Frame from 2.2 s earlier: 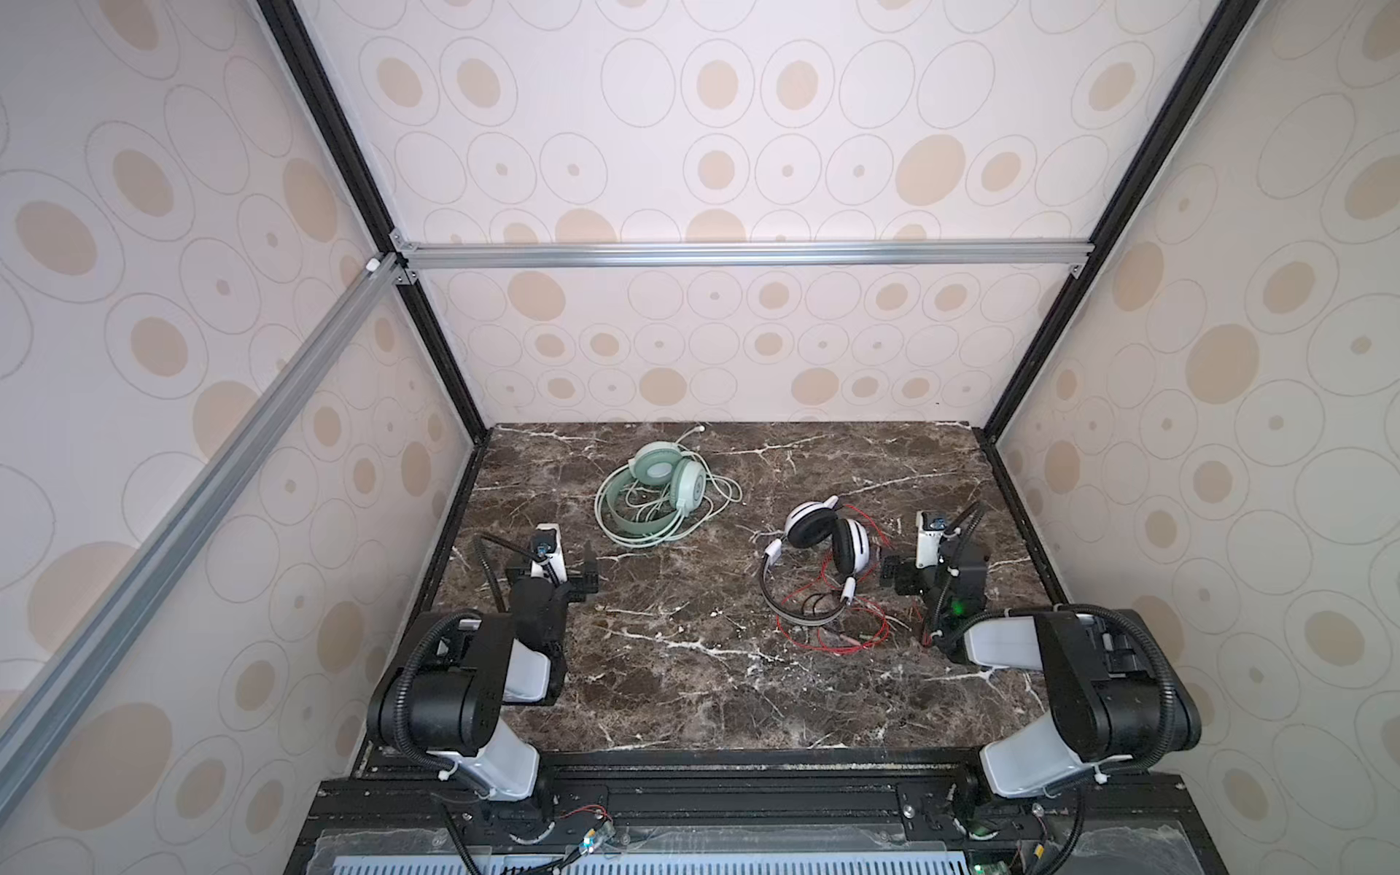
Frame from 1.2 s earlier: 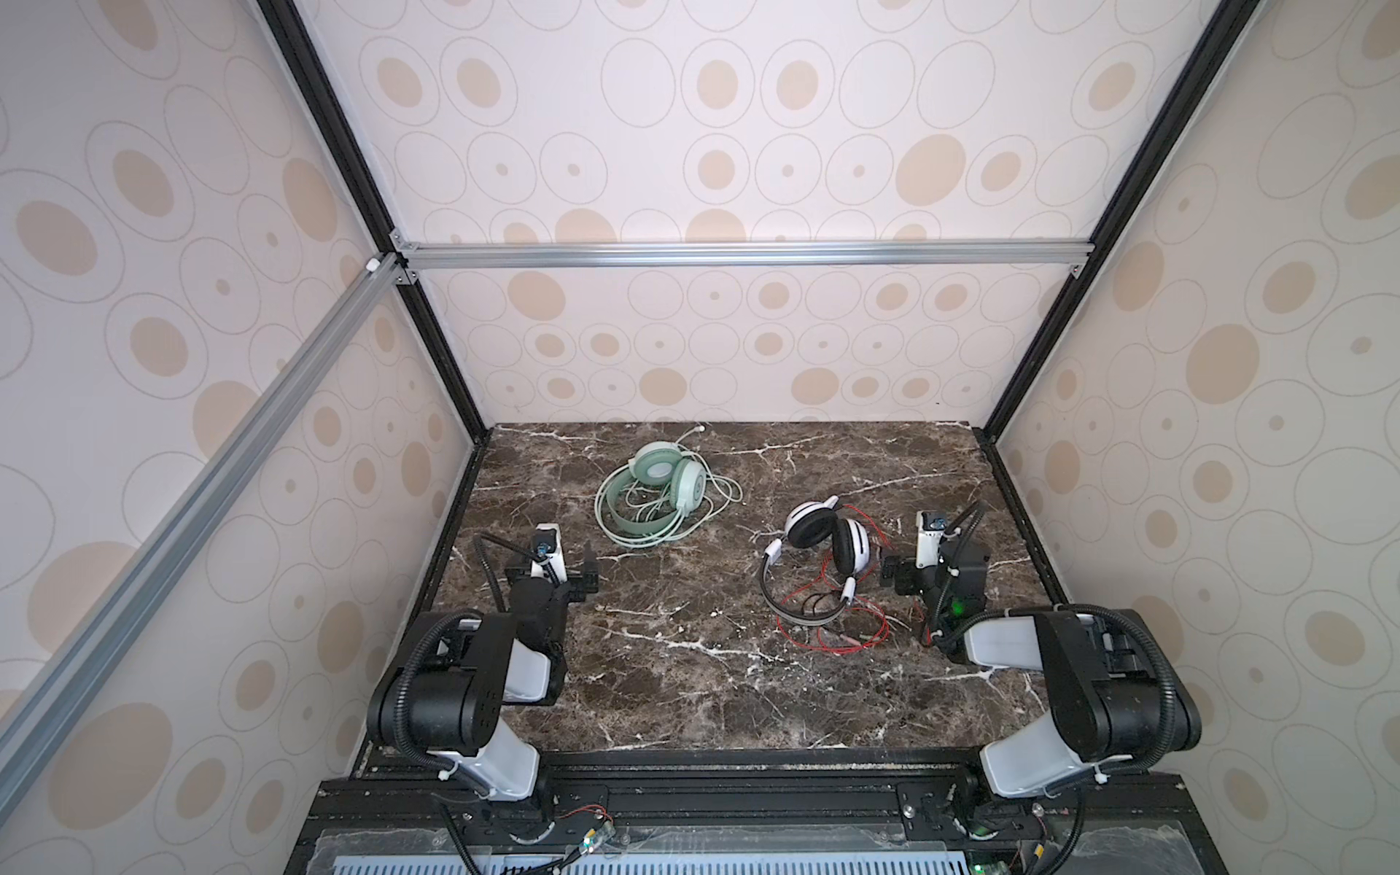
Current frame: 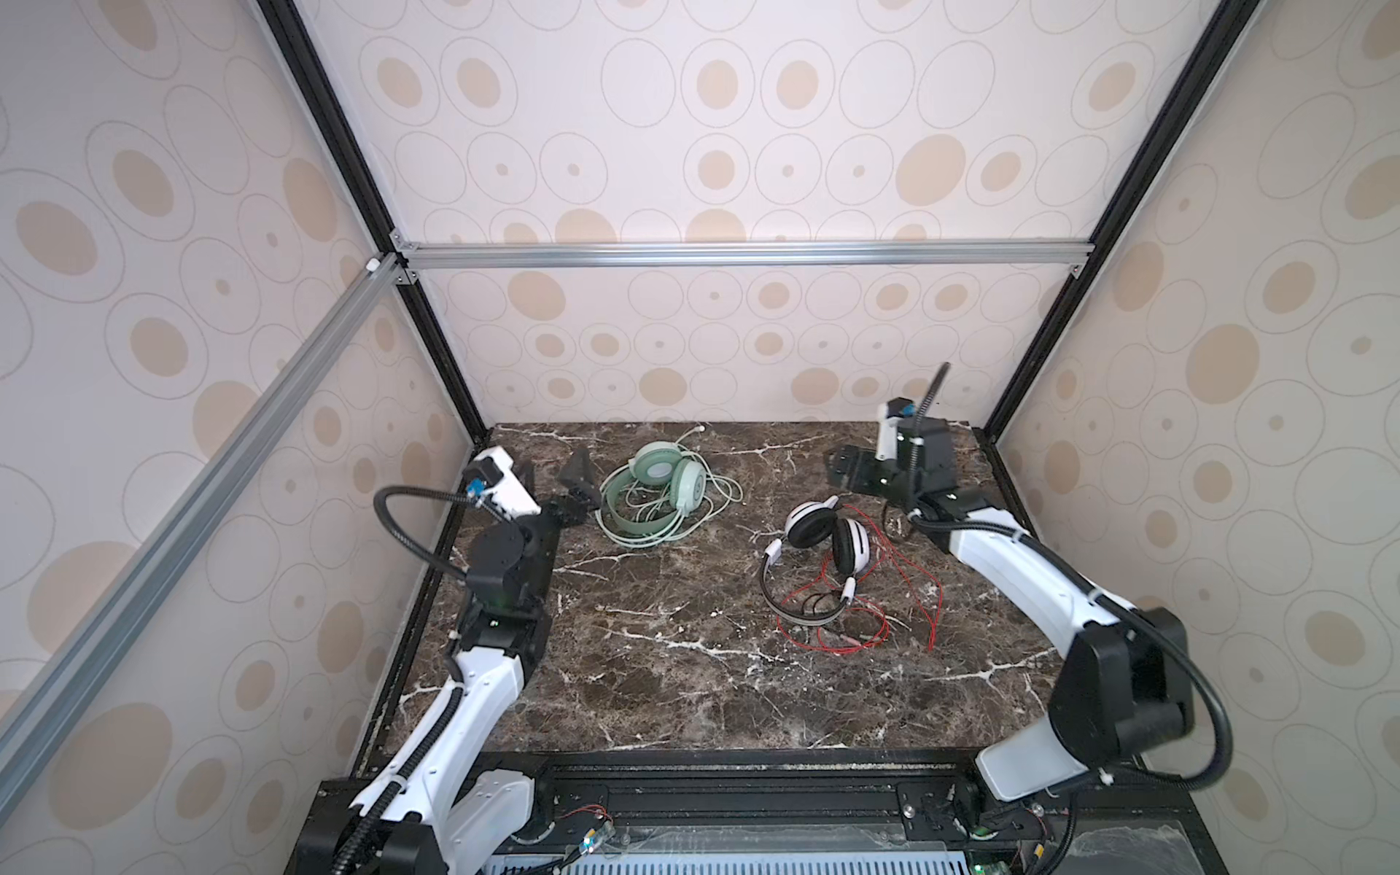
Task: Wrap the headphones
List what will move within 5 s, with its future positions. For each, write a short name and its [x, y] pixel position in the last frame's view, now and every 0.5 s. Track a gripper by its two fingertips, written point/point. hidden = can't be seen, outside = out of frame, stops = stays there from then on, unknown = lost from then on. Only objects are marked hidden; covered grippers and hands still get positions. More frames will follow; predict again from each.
mint green wired headphones: [654, 492] [654, 492] [654, 492] [654, 492] [658, 497] [691, 509] [735, 533] [755, 560] [751, 563] [741, 566] [732, 568]
left gripper: [580, 451]/[597, 494] [581, 458]/[593, 493] [565, 482]/[584, 510] [554, 478]/[574, 506] [538, 476]/[557, 504] [564, 491]/[573, 529] [630, 555]/[627, 598] [695, 624]/[692, 659] [720, 616]/[715, 650] [720, 605]/[714, 635] [721, 597]/[714, 625]
right gripper: [831, 448]/[829, 481] [696, 460]/[695, 491] [662, 467]/[668, 495] [668, 472]/[679, 497] [677, 476]/[686, 497] [719, 493]/[726, 511] [769, 527]/[775, 544] [786, 557]/[790, 575] [780, 560]/[784, 578] [771, 561]/[775, 579] [762, 563]/[767, 581]

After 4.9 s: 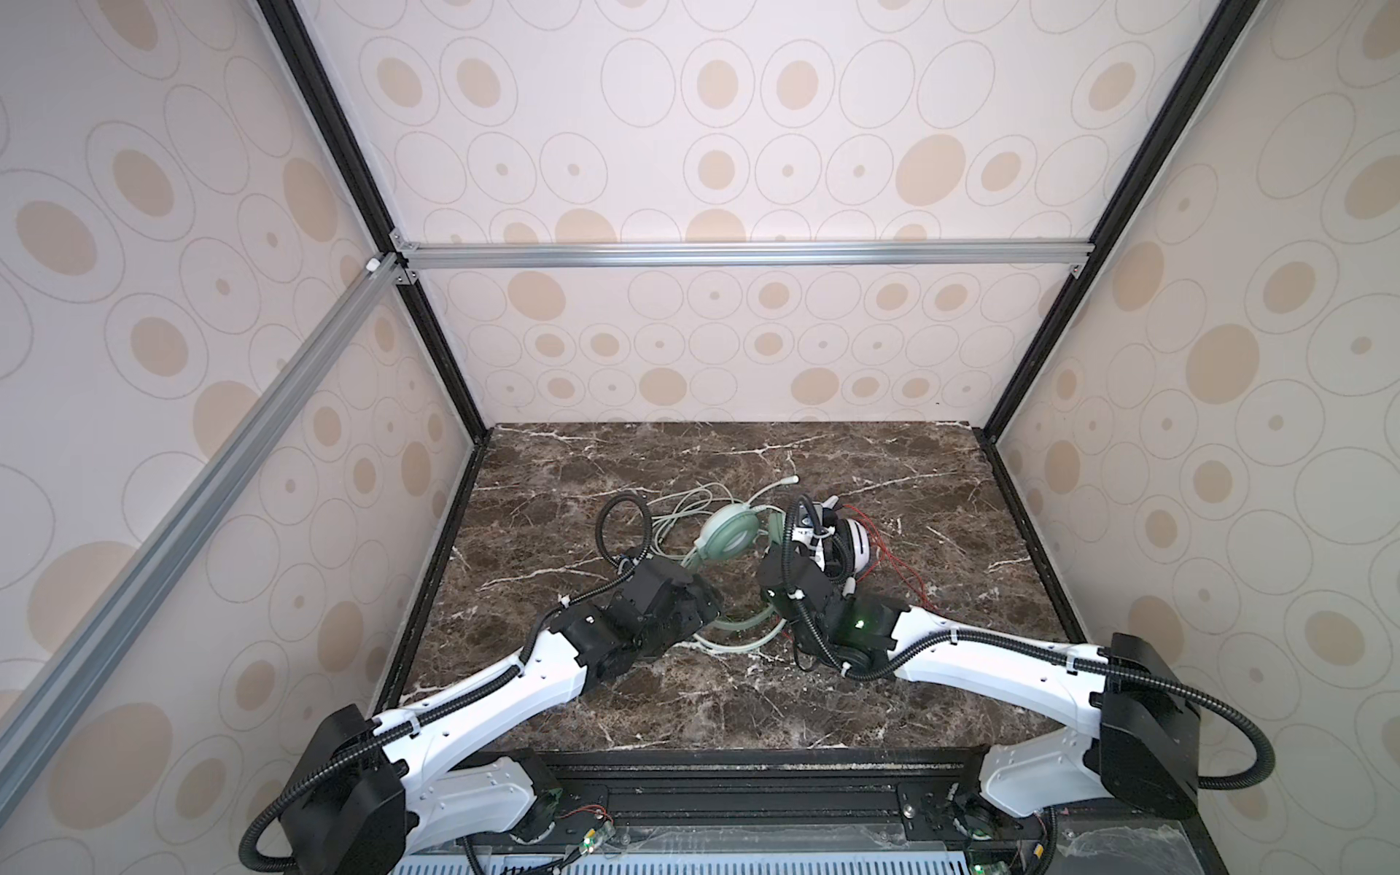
mint green wired headphones: [733, 569] [731, 567] [731, 567] [733, 567] [733, 567] [731, 563] [730, 562] [723, 565] [724, 551] [737, 516] [746, 489]
left gripper: [720, 595]/[713, 623] [728, 605]/[717, 630] [726, 606]/[715, 628] [723, 607]/[715, 625] [718, 612]/[712, 624] [716, 612]/[709, 623] [698, 608]/[693, 619] [673, 601]/[669, 612] [658, 578]/[656, 589] [663, 540]/[661, 551] [676, 518]/[673, 529]
right gripper: [763, 562]/[768, 580] [757, 568]/[762, 586] [757, 573]/[761, 590] [757, 573]/[761, 591] [757, 573]/[761, 591] [755, 569]/[761, 589] [745, 564]/[758, 597] [777, 566]/[790, 607] [841, 550]/[848, 588] [842, 523]/[844, 558] [824, 523]/[828, 560]

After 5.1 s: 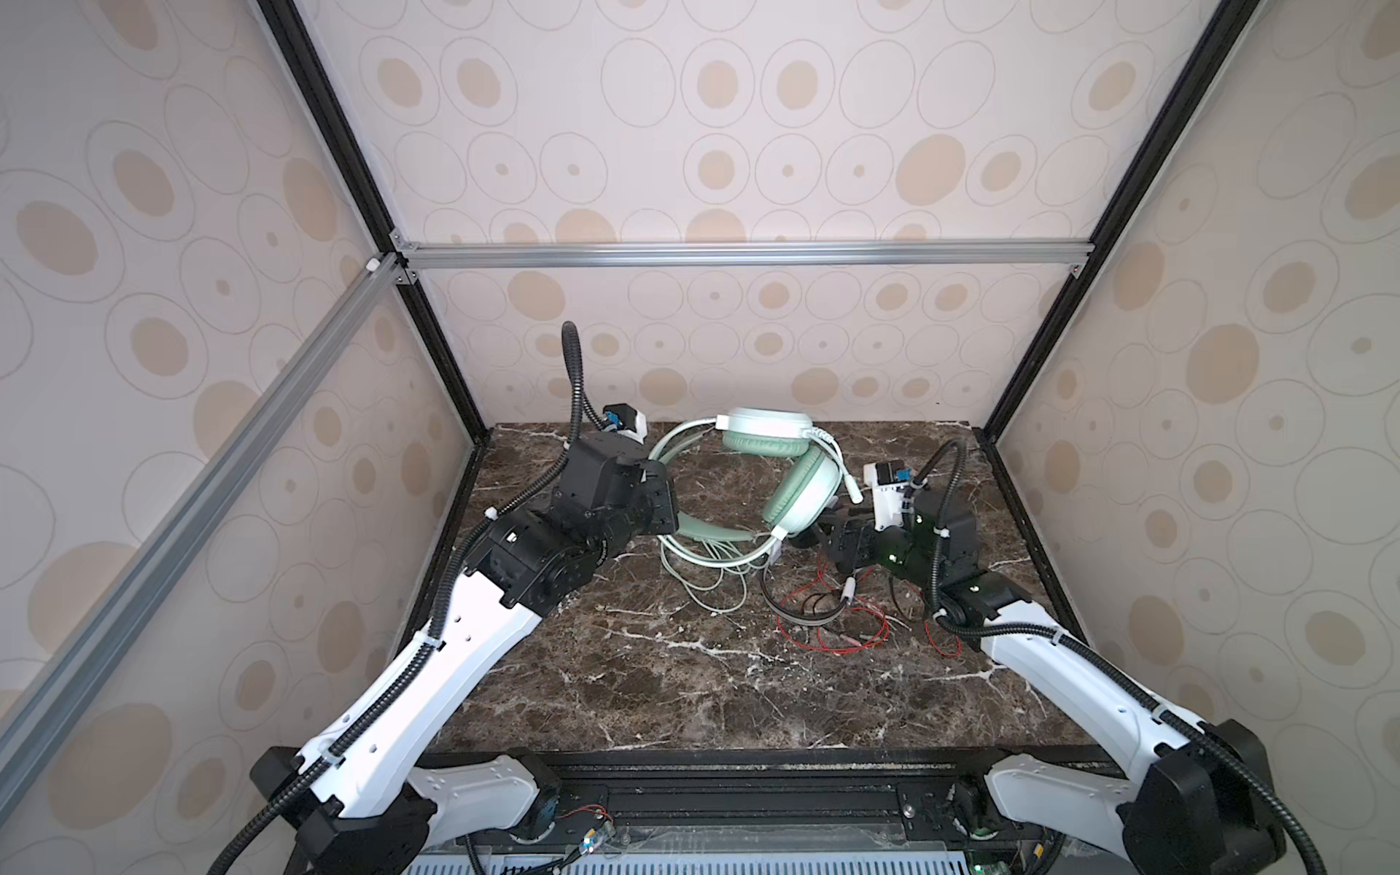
mint green wired headphones: [748, 483] [742, 446] [735, 383] [735, 383] [736, 383] [739, 385] [736, 389] [728, 418] [709, 529] [730, 570] [751, 611]
left gripper: [678, 514]/[676, 525] [674, 490]/[672, 501] [661, 442]/[661, 455] [661, 442]/[661, 455] [662, 442]/[662, 455] [667, 444]/[667, 457] [666, 447]/[666, 459] [661, 459]/[658, 470] [654, 549]/[650, 560] [670, 585]/[665, 595] [687, 621]/[681, 630]
right gripper: [820, 523]/[825, 560] [787, 545]/[798, 577] [756, 538]/[769, 568] [749, 533]/[760, 564] [762, 556]/[773, 583] [753, 554]/[764, 576] [761, 551]/[769, 564] [822, 560]/[827, 571] [857, 612]/[862, 621] [827, 577]/[832, 585] [797, 541]/[803, 549]

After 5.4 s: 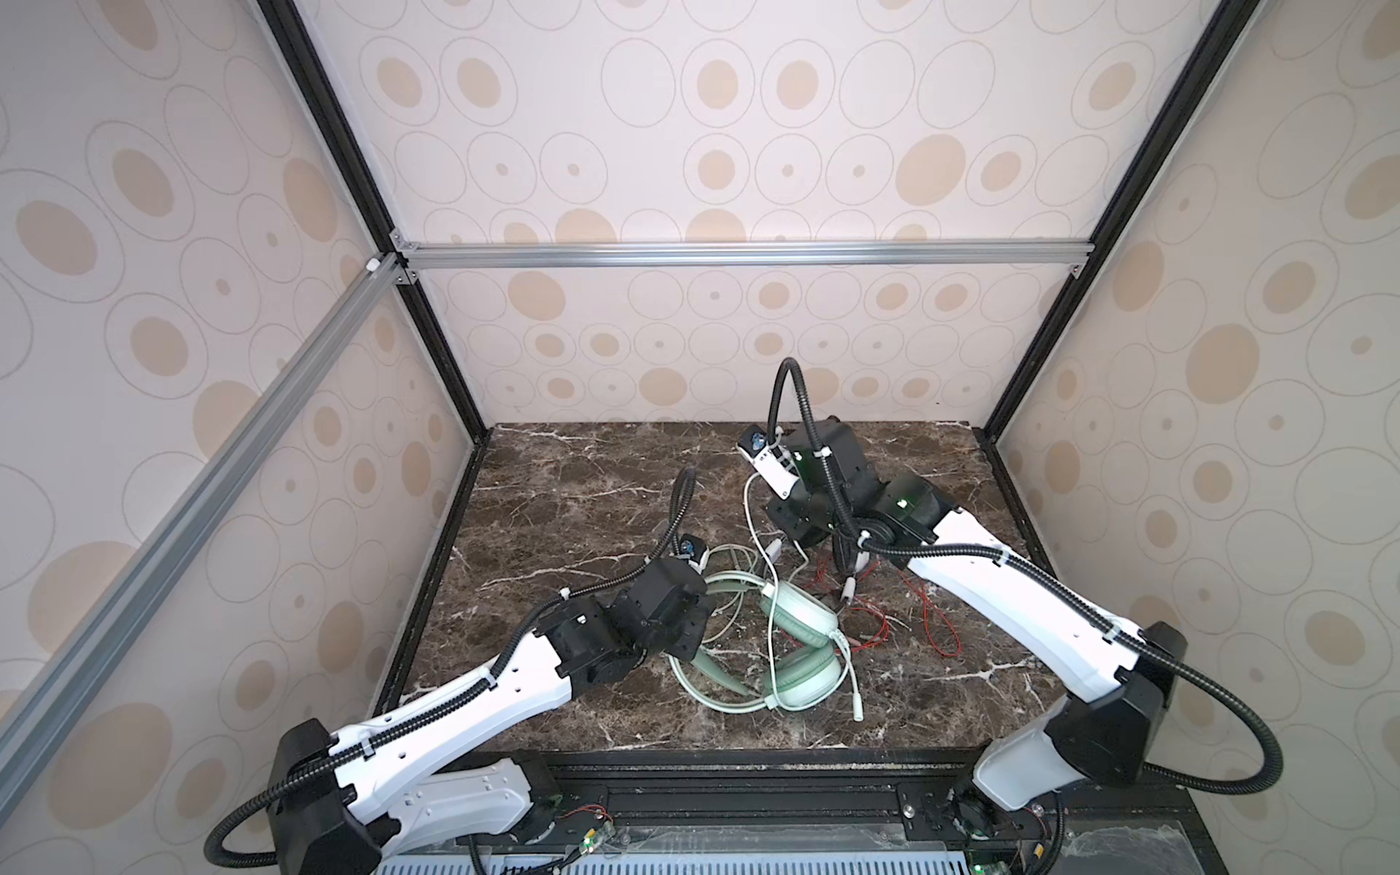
mint green wired headphones: [768, 643] [781, 661] [789, 647] [752, 555] [663, 524] [690, 522] [700, 481] [695, 480] [669, 462] [650, 444] [633, 437]
left gripper: [700, 650]/[693, 658] [709, 655]/[701, 664] [710, 628]/[701, 639] [675, 563]/[669, 577] [599, 558]/[596, 571] [622, 547]/[619, 560] [637, 514]/[634, 527] [631, 516]/[629, 529] [615, 503]/[612, 516] [601, 489]/[599, 501] [587, 484]/[584, 495]
right gripper: [772, 512]/[779, 521] [765, 490]/[771, 499] [782, 529]/[789, 543] [825, 574]/[832, 594] [794, 589]/[806, 616] [774, 594]/[788, 619] [755, 599]/[770, 621] [742, 611]/[755, 630] [755, 650]/[766, 661] [809, 680]/[819, 689] [846, 692]/[854, 700]

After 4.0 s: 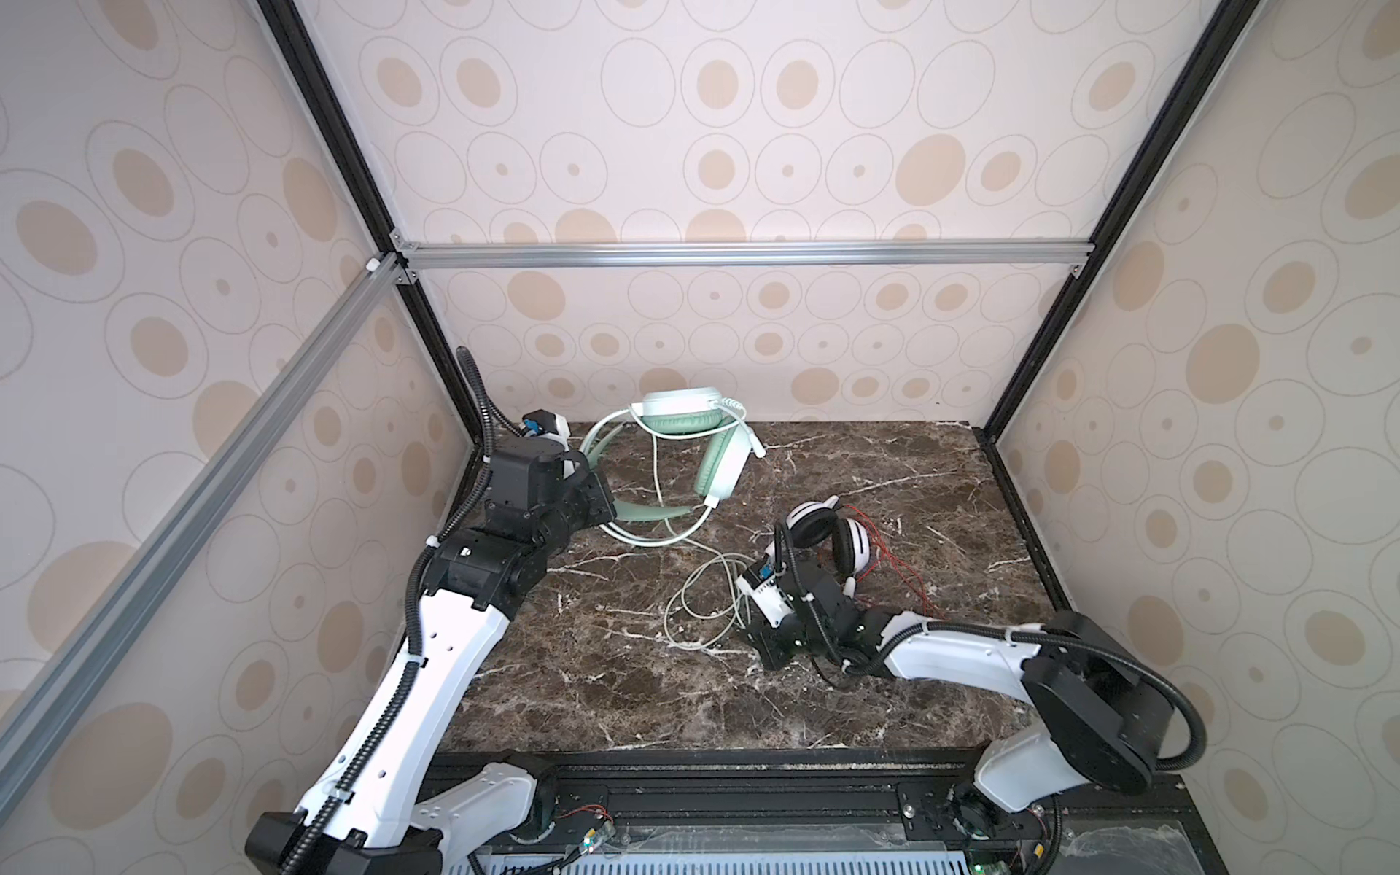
mint green wired headphones: [669, 462] [650, 444] [633, 437] [624, 458] [636, 502] [675, 551] [711, 584] [727, 600] [728, 598] [741, 599] [750, 615]
left gripper: [615, 503]/[612, 516] [601, 489]/[599, 501] [587, 484]/[584, 495] [579, 501]/[576, 512] [600, 540]/[595, 550] [635, 578]/[628, 587] [653, 602]/[647, 610] [667, 613]/[661, 622] [673, 609]/[666, 618] [675, 612]/[669, 620] [680, 623]/[674, 632]
right gripper: [755, 650]/[766, 661] [809, 680]/[819, 689] [846, 692]/[854, 700] [841, 668]/[850, 677] [815, 623]/[824, 632] [796, 570]/[805, 579] [781, 535]/[790, 544] [763, 532]/[772, 540] [756, 564]/[765, 573] [765, 508]/[774, 517] [742, 472]/[750, 481]

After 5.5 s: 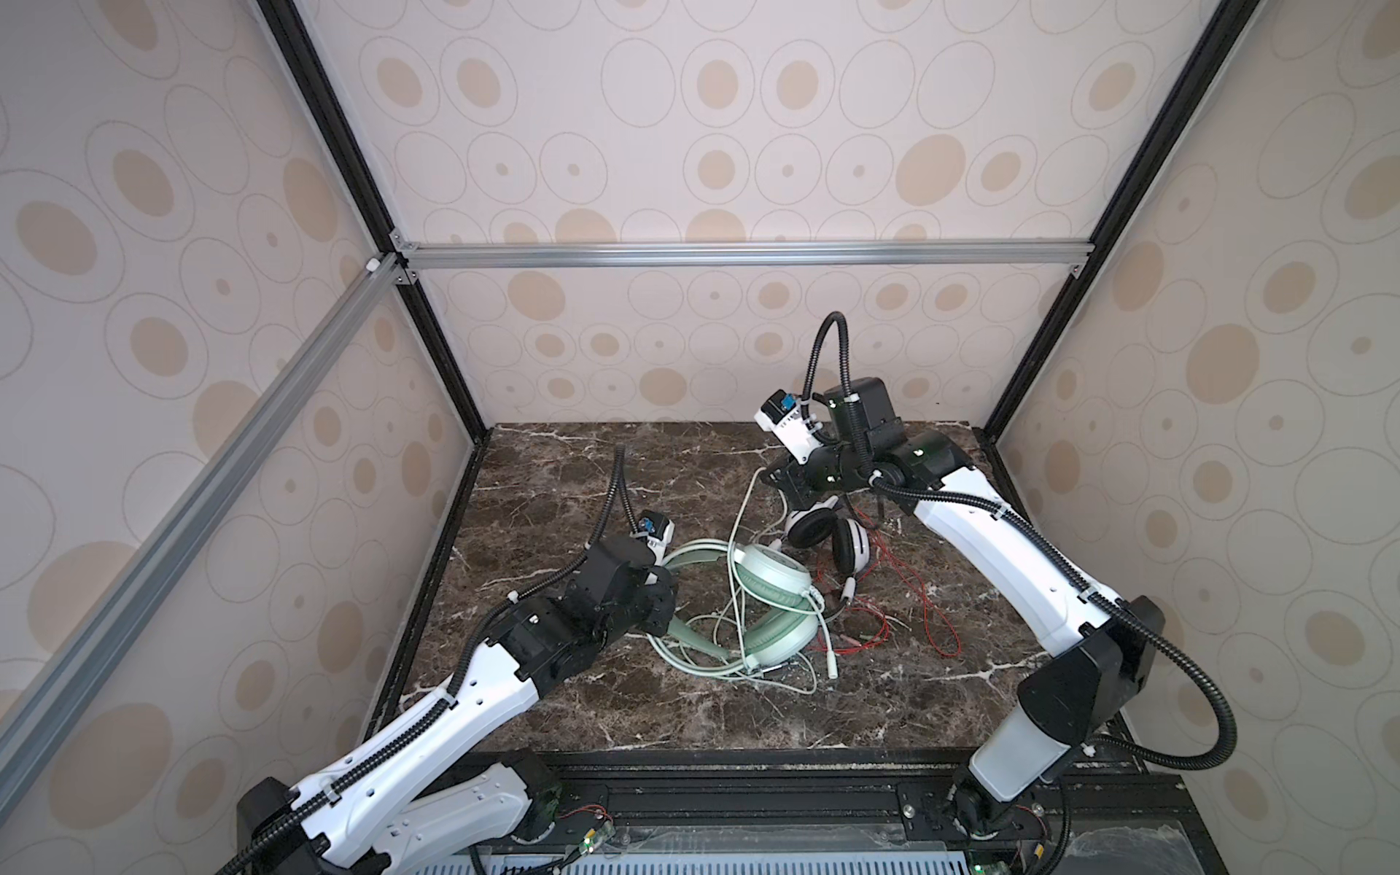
mint green wired headphones: [744, 608] [763, 569] [717, 472] [690, 441] [676, 435] [660, 429] [631, 404] [624, 403] [639, 429] [668, 474] [691, 510]
left gripper: [674, 619]/[667, 628] [680, 573]/[674, 586] [644, 496]/[642, 509] [624, 472]/[622, 484] [611, 470]/[609, 481] [601, 464]/[599, 475] [580, 447]/[578, 458] [572, 440]/[570, 451] [587, 459]/[584, 469] [617, 494]/[612, 504] [641, 523]/[634, 532]
right gripper: [768, 475]/[777, 483] [735, 483]/[755, 503] [765, 553]/[780, 576] [726, 599]/[745, 619] [690, 623]/[709, 643] [686, 620]/[700, 636] [736, 641]/[745, 650] [784, 643]/[792, 651] [806, 623]/[814, 632] [810, 591]/[819, 599] [814, 564]/[822, 573]

